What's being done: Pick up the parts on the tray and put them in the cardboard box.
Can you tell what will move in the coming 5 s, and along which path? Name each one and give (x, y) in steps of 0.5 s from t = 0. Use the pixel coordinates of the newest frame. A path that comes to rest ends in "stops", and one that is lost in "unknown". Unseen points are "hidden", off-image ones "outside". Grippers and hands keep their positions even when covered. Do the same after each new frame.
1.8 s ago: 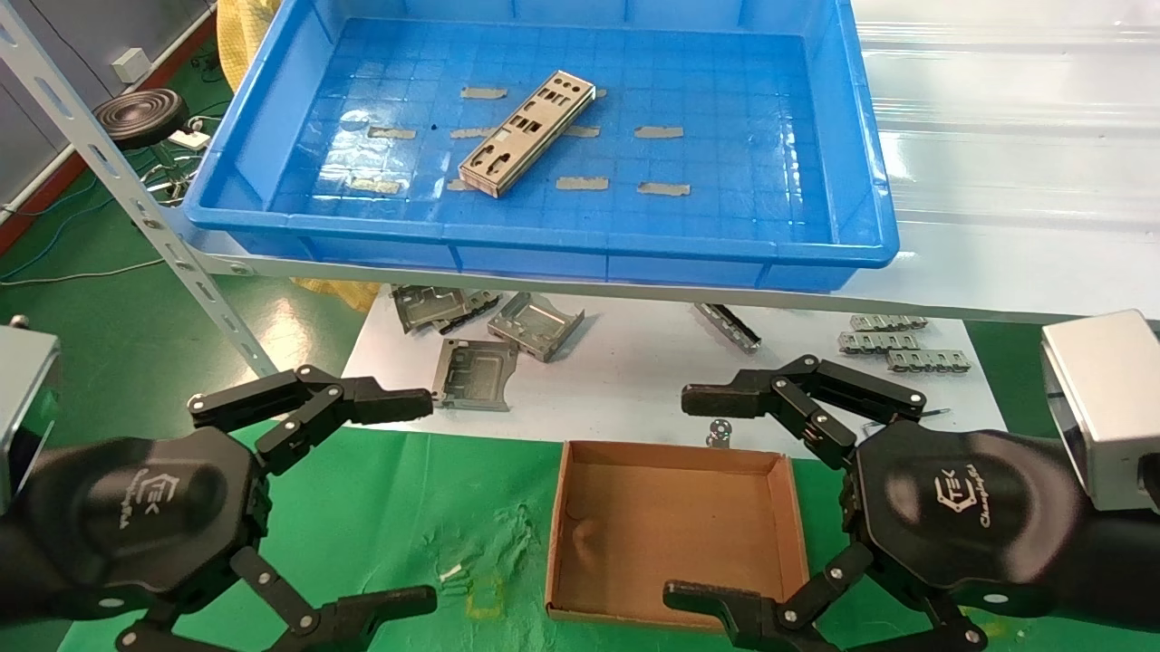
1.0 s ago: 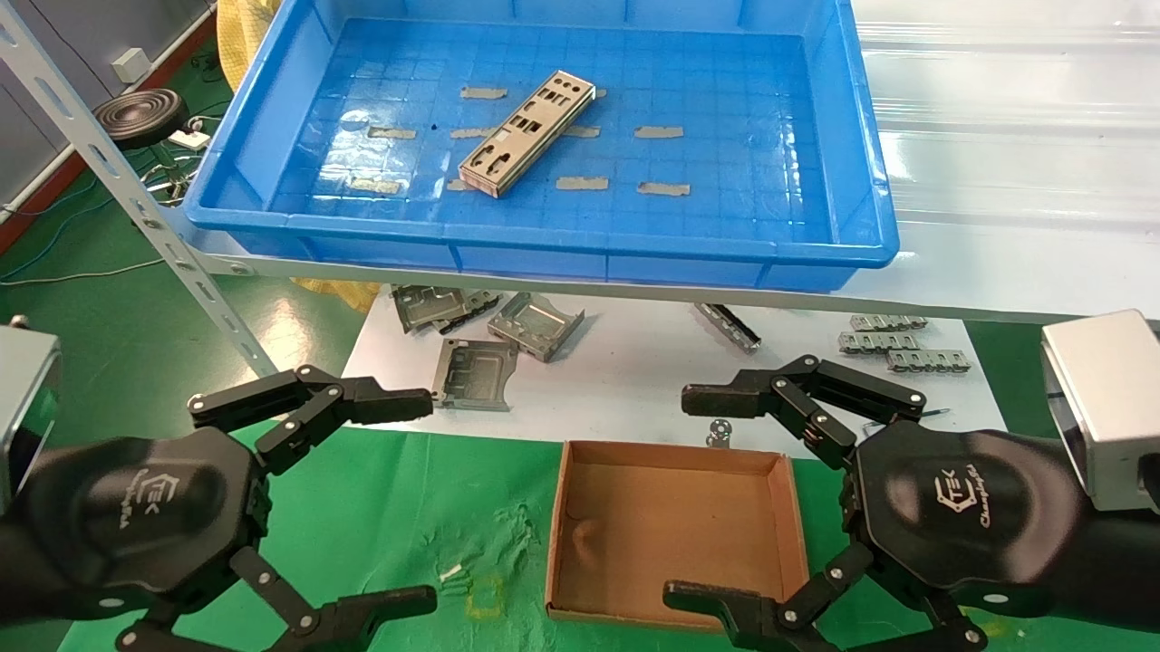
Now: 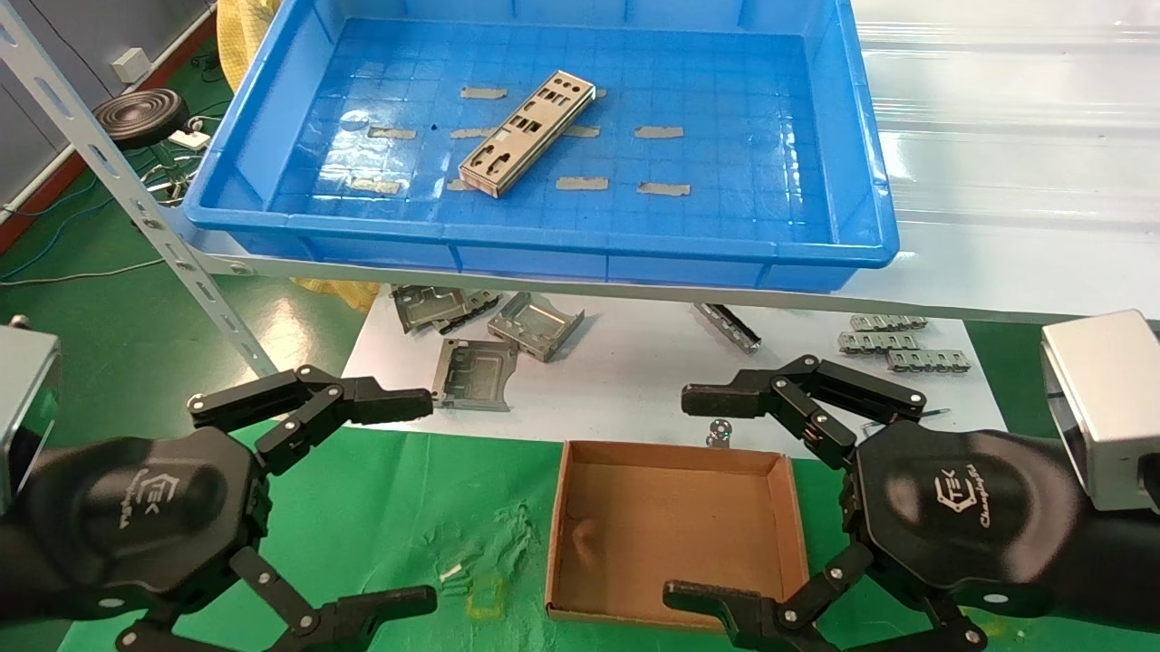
robot's left gripper: (384, 496) (384, 495) (384, 495) (384, 495) (384, 495) (384, 495) (383, 496) (383, 496) (383, 497) (412, 321) (528, 175)
robot's right gripper: (770, 496) (770, 496) (770, 496) (770, 496) (770, 496) (770, 496) (762, 495) (747, 493) stops

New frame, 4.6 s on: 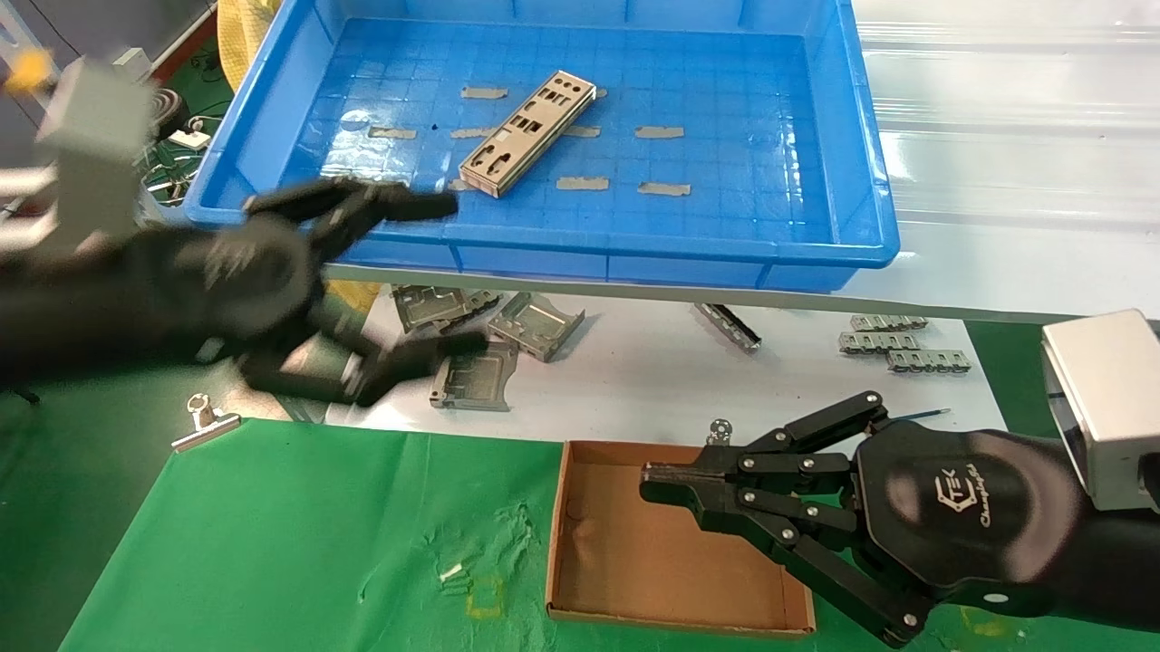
metal I/O shield plate: (527, 130) (527, 130) (527, 130) (527, 130) (527, 130) (527, 130) (526, 125) (518, 94) (534, 133) (550, 172) (567, 350)
robot's left gripper: (435, 272) (541, 158) (524, 98) (532, 97) (532, 104) (537, 101) (545, 96) (540, 69) (548, 26) (577, 120) (559, 335)
robot's right gripper: (740, 492) (740, 492) (740, 492) (740, 492) (744, 493) (759, 495) (769, 496) stops

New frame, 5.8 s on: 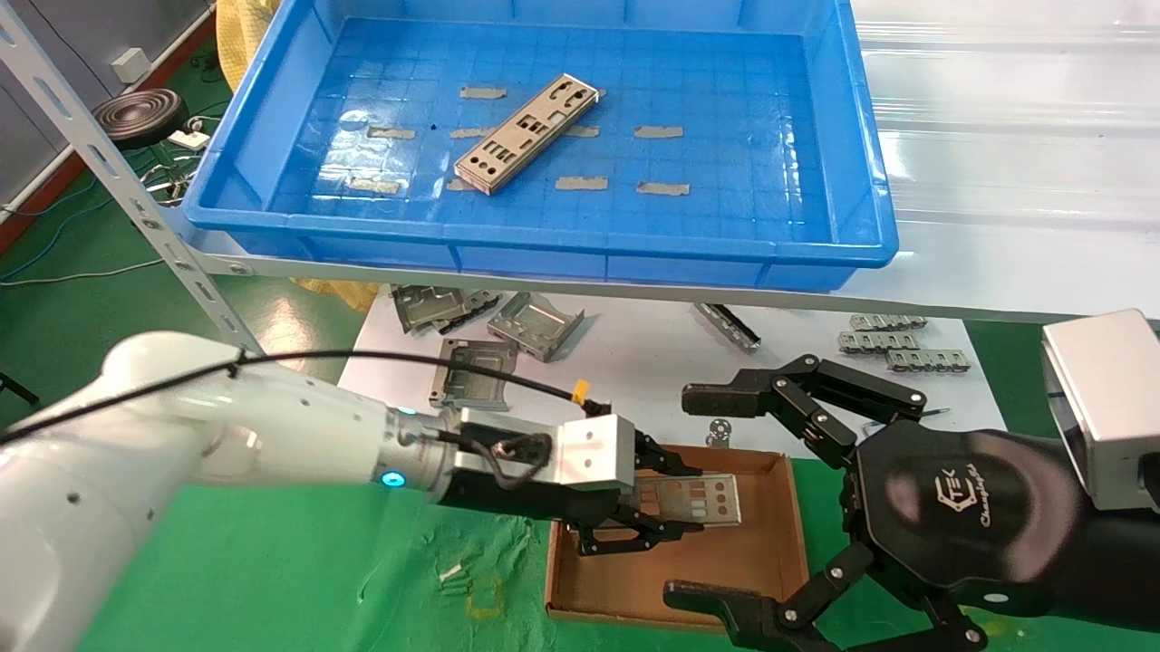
metal I/O shield plate: (665, 500) (656, 491) (647, 482) stops
brown cardboard box: (678, 536) (678, 525) (678, 514) stops
robot's left gripper: (675, 499) (677, 493) (672, 468) (701, 476) (670, 477) (656, 473) (605, 462) (535, 455) (456, 464) (384, 496) (379, 500)

